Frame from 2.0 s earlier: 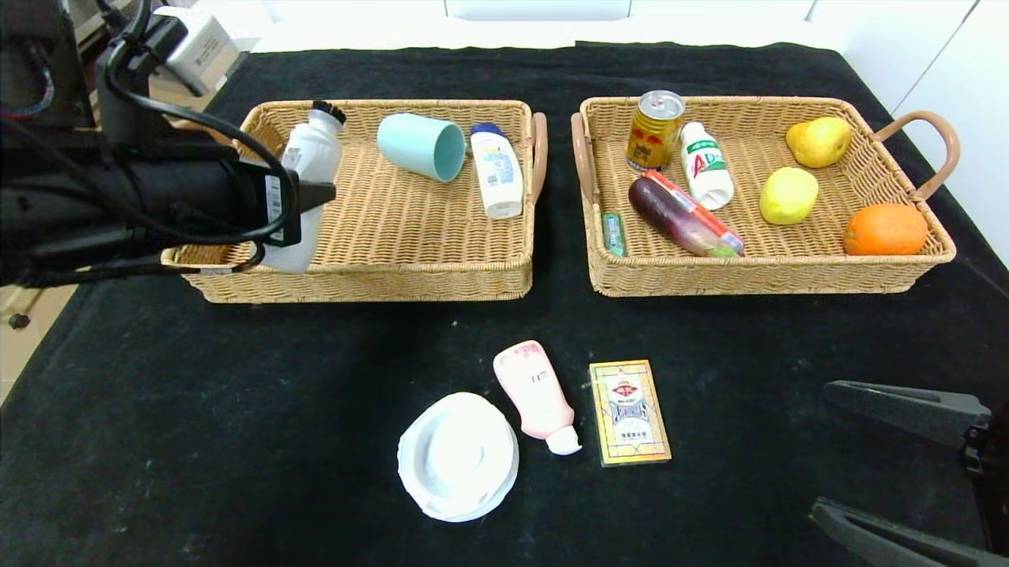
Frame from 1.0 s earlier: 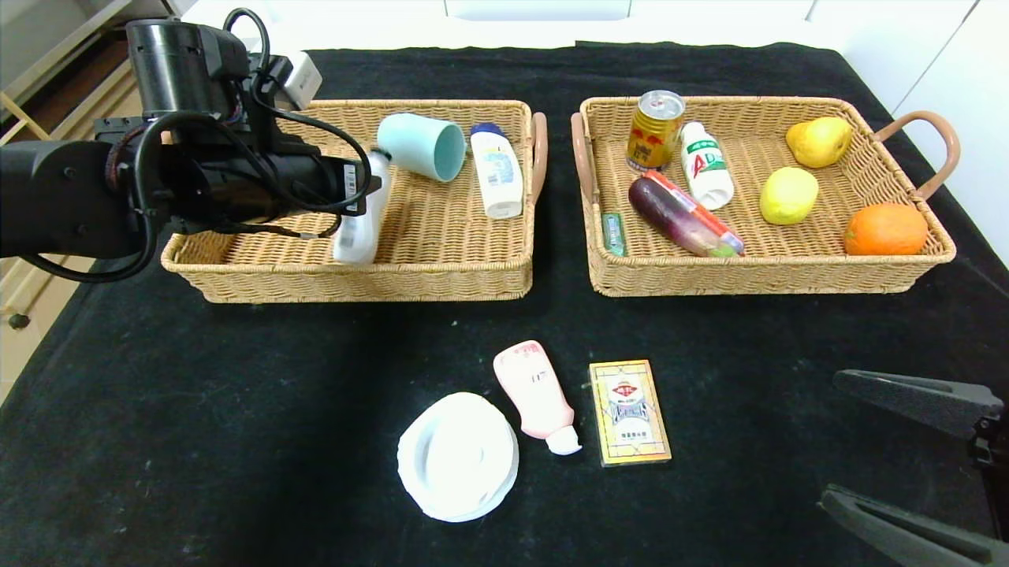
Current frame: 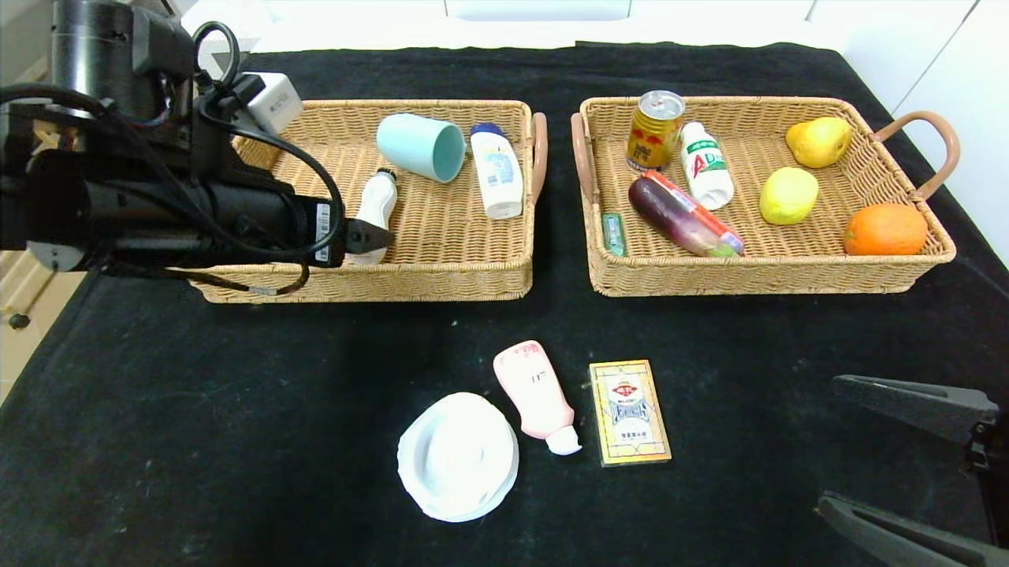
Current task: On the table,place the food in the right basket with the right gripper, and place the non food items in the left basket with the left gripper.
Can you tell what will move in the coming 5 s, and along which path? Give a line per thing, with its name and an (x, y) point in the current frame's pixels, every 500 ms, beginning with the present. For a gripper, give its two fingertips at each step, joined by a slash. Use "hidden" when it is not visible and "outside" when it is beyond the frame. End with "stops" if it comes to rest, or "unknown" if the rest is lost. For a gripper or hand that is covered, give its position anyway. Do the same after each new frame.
white bowl: (457, 457) (457, 457) (457, 457) (457, 457) (457, 457) (457, 457) (453, 457) (452, 457) (449, 458) (429, 444) (405, 345)
left gripper: (394, 238)/(360, 217) (422, 354)/(376, 327) (434, 438)/(391, 414) (451, 443)/(414, 428) (459, 448)/(422, 439) (457, 437)/(423, 444) (439, 439)/(423, 447) (435, 440)/(422, 447) (432, 441)/(421, 449) (404, 419)/(393, 428) (377, 331)/(367, 339)

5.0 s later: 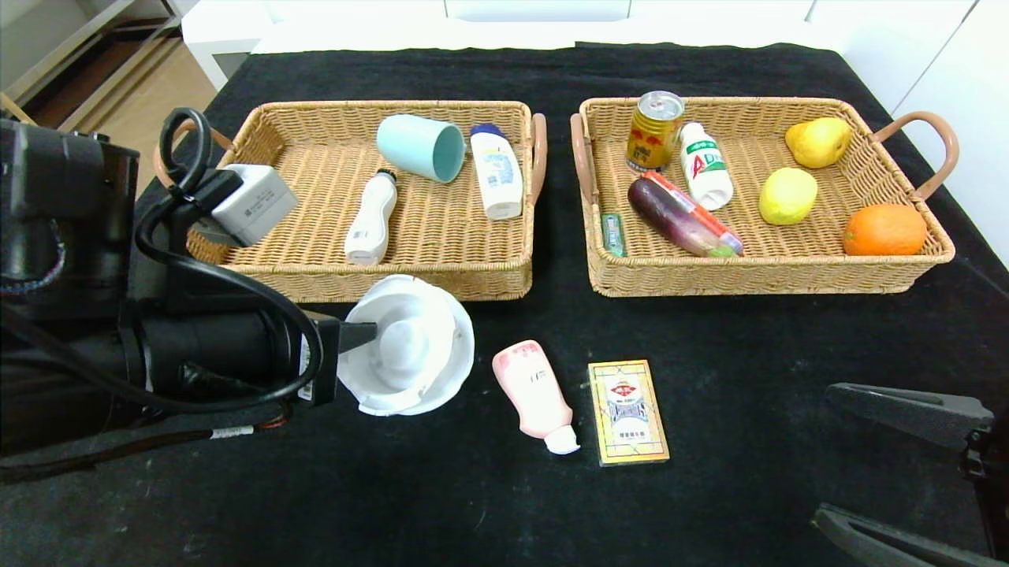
white bowl: (405, 345) (382, 242) (394, 223) (409, 210) (446, 213) stops
left gripper: (377, 331)/(367, 339) (352, 238)/(344, 244) (369, 212)/(361, 219) (390, 190)/(381, 198) (408, 194)/(379, 196) (423, 212)/(389, 203) (465, 253)/(429, 237) (508, 306)/(463, 294) (552, 359)/(498, 350) (562, 381)/(503, 373) (568, 393)/(507, 387)
right gripper: (826, 389)/(815, 513) (832, 385)/(820, 511) (832, 384)/(821, 510) (832, 384)/(821, 510) (833, 384)/(822, 510) (835, 385)/(824, 511) (832, 387)/(820, 515) (825, 395)/(813, 524) (818, 403)/(806, 534) (818, 403)/(807, 537) (841, 386)/(816, 490)

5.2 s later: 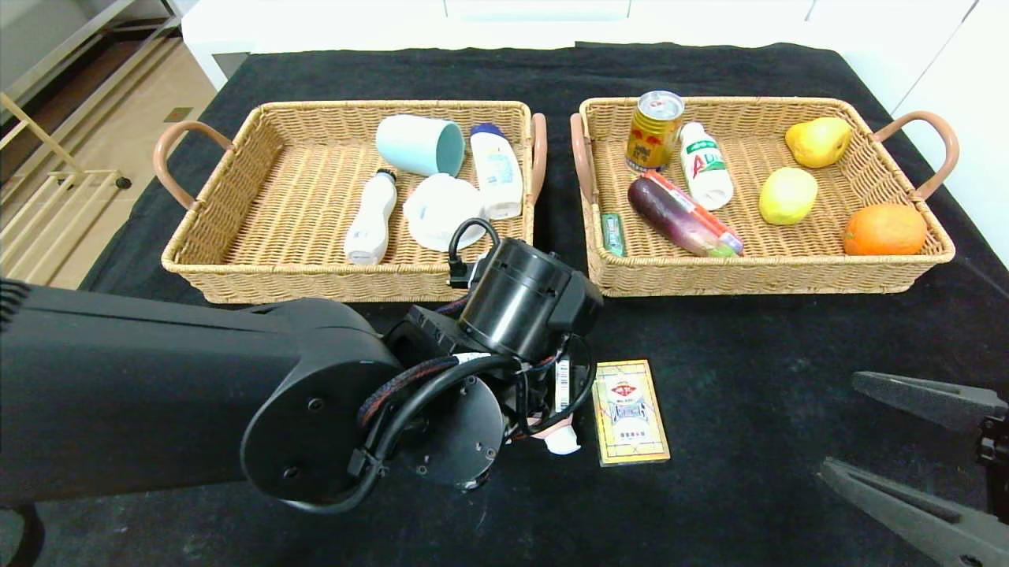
pink bottle: (536, 395) (535, 396) (530, 402) (529, 404) (518, 410) (488, 382) (446, 317) (391, 255) (379, 232) (389, 229) (396, 227)
left gripper: (569, 397)/(508, 392) (567, 402)/(509, 398) (558, 402)/(506, 398) (557, 404)/(505, 401) (547, 408)/(494, 404) (519, 378)/(465, 373) (478, 311)/(425, 304) (425, 235)/(374, 233) (405, 202)/(358, 204) (401, 192)/(361, 196) (419, 199)/(380, 203)
right gripper: (853, 378)/(820, 466) (815, 409)/(806, 545) stops

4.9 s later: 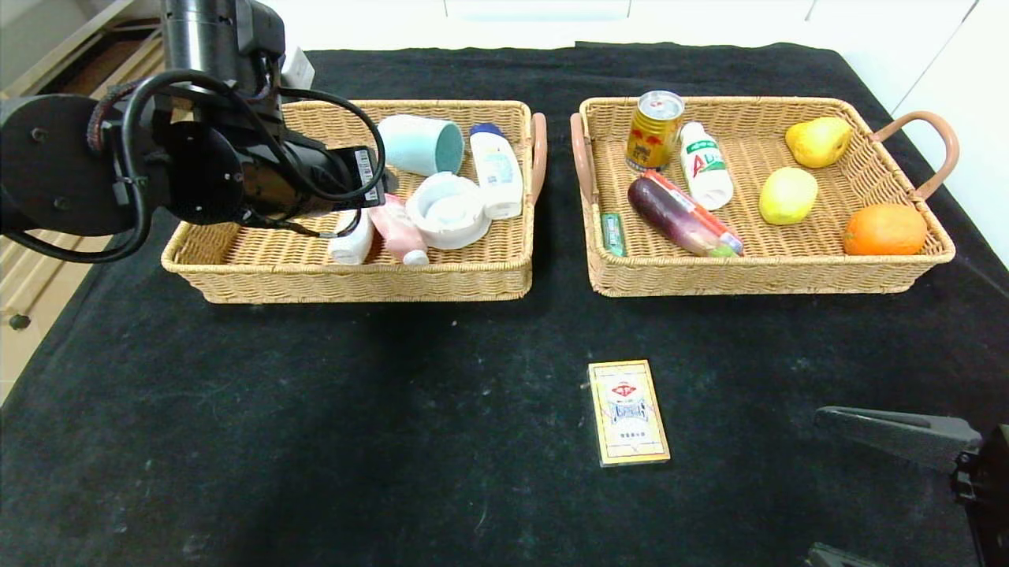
left gripper: (399, 184)/(363, 191) (473, 239)/(430, 238) (547, 293)/(497, 286) (623, 365)/(561, 355) (668, 408)/(591, 402) (681, 417)/(593, 413) (680, 420)/(590, 417) (677, 418)/(590, 417) (670, 417)/(590, 417) (664, 416)/(590, 417) (654, 414)/(581, 415)
right gripper: (815, 413)/(809, 551) (830, 401)/(825, 539) (845, 389)/(840, 528) (863, 376)/(855, 516) (895, 360)/(886, 505) (925, 348)/(920, 498) (931, 349)/(928, 498) (926, 353)/(922, 503) (920, 358)/(915, 507) stops

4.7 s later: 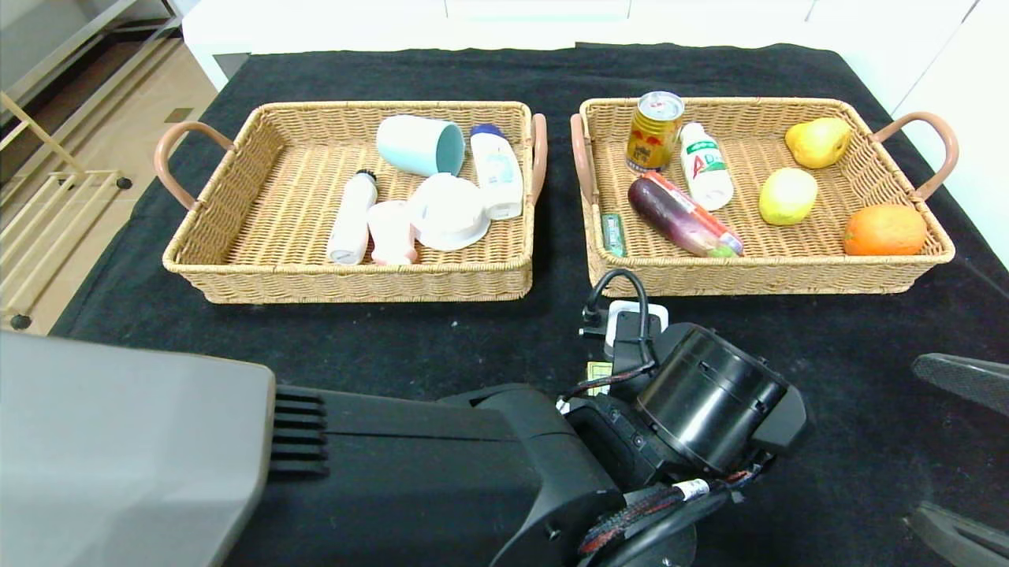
yellow card box: (624, 414) (611, 411) hidden (449, 298) (416, 240) (405, 217) (401, 208) (400, 217) stops
left gripper: (662, 416)/(590, 417) (650, 413)/(576, 414) (599, 405)/(525, 402) (494, 309)/(423, 304) (451, 229)/(386, 230) (436, 204)/(377, 206) (430, 195)/(374, 198) (439, 197)/(370, 196) (438, 217)/(375, 206) (387, 272)/(311, 260) outside
right gripper: (913, 364)/(905, 513) (923, 359)/(920, 510) (913, 367)/(906, 518) (899, 373)/(892, 523) (897, 375)/(891, 523) (895, 377)/(889, 527) (893, 381)/(886, 533) (891, 382)/(885, 535) (901, 371)/(886, 513) (939, 358)/(901, 461) outside

